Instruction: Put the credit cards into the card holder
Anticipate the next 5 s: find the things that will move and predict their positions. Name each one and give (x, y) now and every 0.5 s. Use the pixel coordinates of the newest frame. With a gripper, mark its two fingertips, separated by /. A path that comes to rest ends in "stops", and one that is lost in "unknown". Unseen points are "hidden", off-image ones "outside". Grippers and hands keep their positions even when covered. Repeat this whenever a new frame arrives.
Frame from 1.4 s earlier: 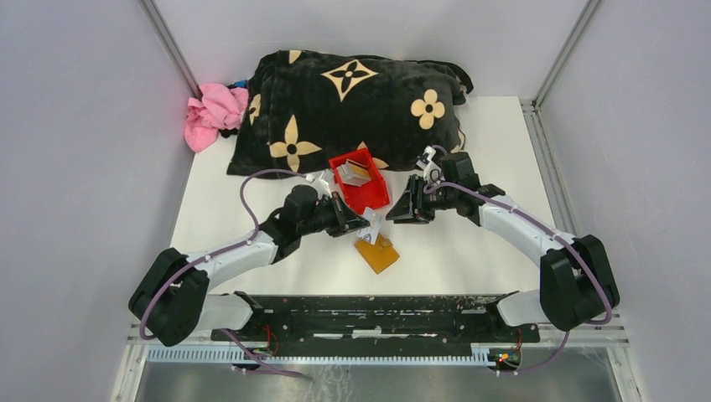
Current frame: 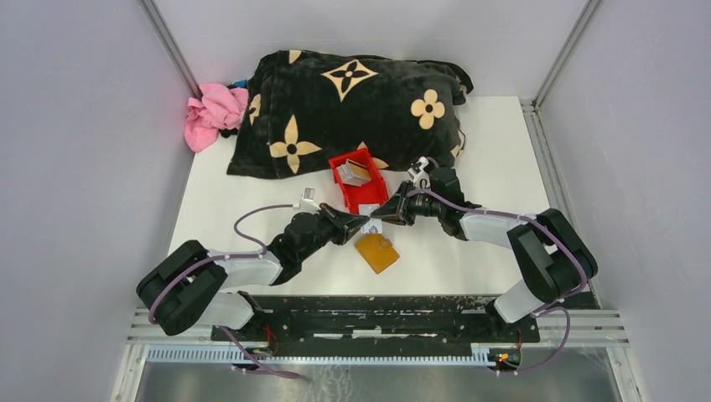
tan card holder with blue lining: (377, 253) (377, 253) (377, 252) (378, 252) (381, 250) (385, 248) (387, 246) (388, 245) stops
silver credit card: (371, 221) (376, 230) (381, 239) (386, 249) (391, 245) (396, 241) (400, 238) stops
robot's left gripper: (368, 218)/(368, 218) (360, 229)/(364, 219) (359, 253)/(361, 251) (365, 263)/(365, 263) (369, 261)/(369, 261) (372, 258)/(372, 258) (374, 257)/(374, 257) (373, 255)/(373, 255) (368, 249)/(368, 249) stops
robot's right gripper: (371, 216)/(372, 217) (372, 216)/(372, 216) (375, 225)/(375, 225) (383, 244)/(383, 244) (392, 239)/(392, 239) (391, 232)/(391, 232) (399, 228)/(399, 228) stops

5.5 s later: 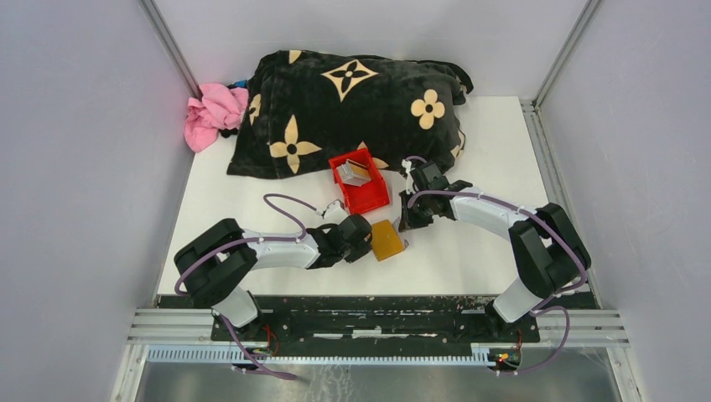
robot's right gripper: (400, 228)/(400, 228) (402, 228)/(402, 228) (402, 227)/(402, 227) (403, 225)/(403, 225) (402, 224)/(402, 224) (400, 223)/(400, 223) (396, 223)/(396, 223) (394, 222)/(394, 222) (390, 224)/(390, 224) (385, 230)/(385, 230) (381, 232)/(381, 232)

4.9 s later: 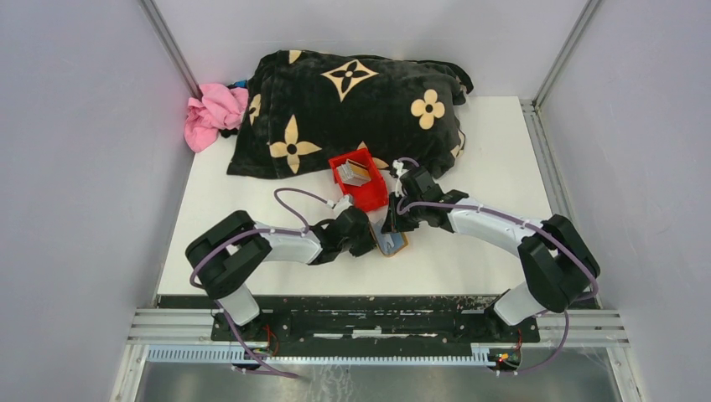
tan card holder with blue lining: (389, 239) (383, 242) (378, 244) stops
silver credit card: (390, 238) (387, 245) (384, 251) (381, 253) stops
robot's left gripper: (378, 245)/(378, 245) (361, 256)/(361, 256) (331, 266)/(331, 266) (334, 232)/(335, 232) (347, 225)/(347, 225) (352, 228)/(352, 228) (354, 229)/(354, 228) (354, 228)/(354, 228) (357, 227)/(357, 227) (361, 228)/(361, 228) (363, 227)/(363, 227)
robot's right gripper: (382, 231)/(382, 231) (377, 244)/(377, 244) (371, 246)/(371, 246) stops

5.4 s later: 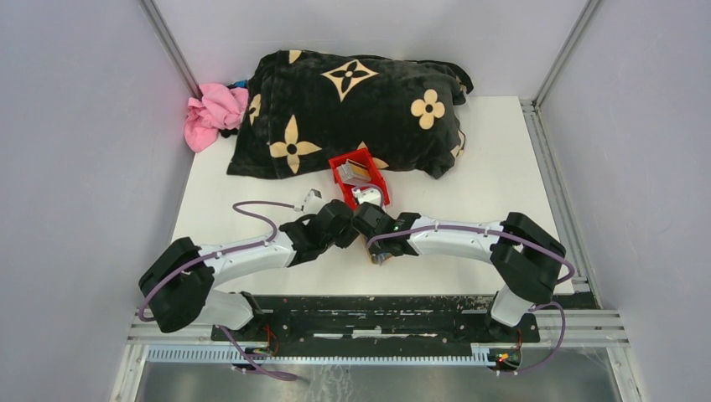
silver credit card: (381, 253) (381, 254) (381, 255) hidden hidden hidden hidden hidden hidden hidden (392, 228)
robot's left gripper: (364, 227)/(364, 227) (366, 233)/(366, 233) (365, 238)/(365, 238) (359, 245)/(359, 245) (360, 247)/(360, 247) (341, 272)/(341, 272) (337, 274)/(337, 274) (358, 241)/(358, 241) (367, 242)/(367, 242) stops
robot's right gripper: (374, 244)/(374, 244) (376, 245)/(376, 245) (376, 247)/(376, 247) (374, 251)/(374, 251) (374, 251)/(374, 251) (377, 243)/(377, 243) (378, 238)/(378, 238) (380, 236)/(380, 236) (380, 235)/(380, 235) (387, 229)/(387, 229) (386, 216)/(386, 216)

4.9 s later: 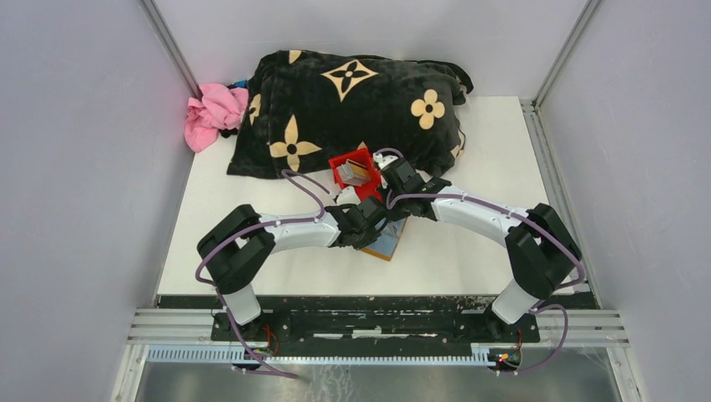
silver credit card: (392, 228) (391, 227) (389, 227) (388, 231) (387, 232) (385, 233) (384, 234) (383, 234) stops
robot's left gripper: (371, 239)/(371, 239) (367, 238)/(367, 238) (360, 231)/(360, 231) (360, 231)/(360, 231) (360, 231)/(360, 231) (360, 231)/(360, 231) (361, 231)/(361, 231) (361, 231)/(361, 231) (360, 231)/(360, 231) (349, 232)/(349, 232) (336, 243)/(336, 243)
robot's right gripper: (387, 215)/(387, 215) (387, 214)/(387, 214) (388, 214)/(388, 214) (386, 221)/(386, 221) (384, 222)/(384, 222) (378, 228)/(378, 228) stops

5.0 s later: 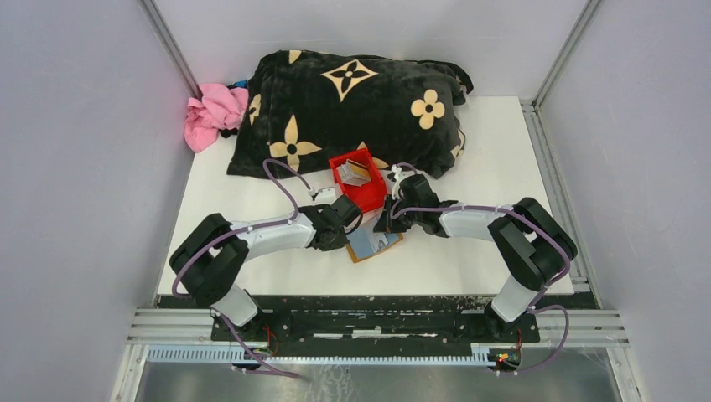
tan card holder with blue lining: (374, 240) (374, 241) (374, 242) (374, 242) (374, 243) (375, 244) (375, 245) (377, 246) (381, 247) (387, 248) (396, 248)
silver credit card: (380, 239) (379, 239) (378, 239) (378, 241) (378, 243) (378, 245) (373, 248) (373, 249) (378, 249) (385, 250) (392, 251)
robot's left gripper: (336, 244)/(336, 244) (342, 245)/(342, 245) (342, 245)/(342, 245) (342, 245)/(342, 245) (343, 245)/(343, 245) (343, 246)/(343, 246) (344, 246)/(344, 246) (345, 246)/(345, 246) (350, 245)/(350, 245) (357, 245)/(357, 245) (365, 247)/(365, 247)
robot's right gripper: (375, 229)/(375, 229) (374, 229)/(374, 229) (373, 228)/(373, 228) (375, 230)/(375, 230) (375, 232)/(375, 232) (377, 237)/(377, 237) (371, 238)/(371, 238) (368, 240)/(372, 240) (366, 241)/(378, 240) (373, 241)/(386, 240) (379, 241)/(392, 240)

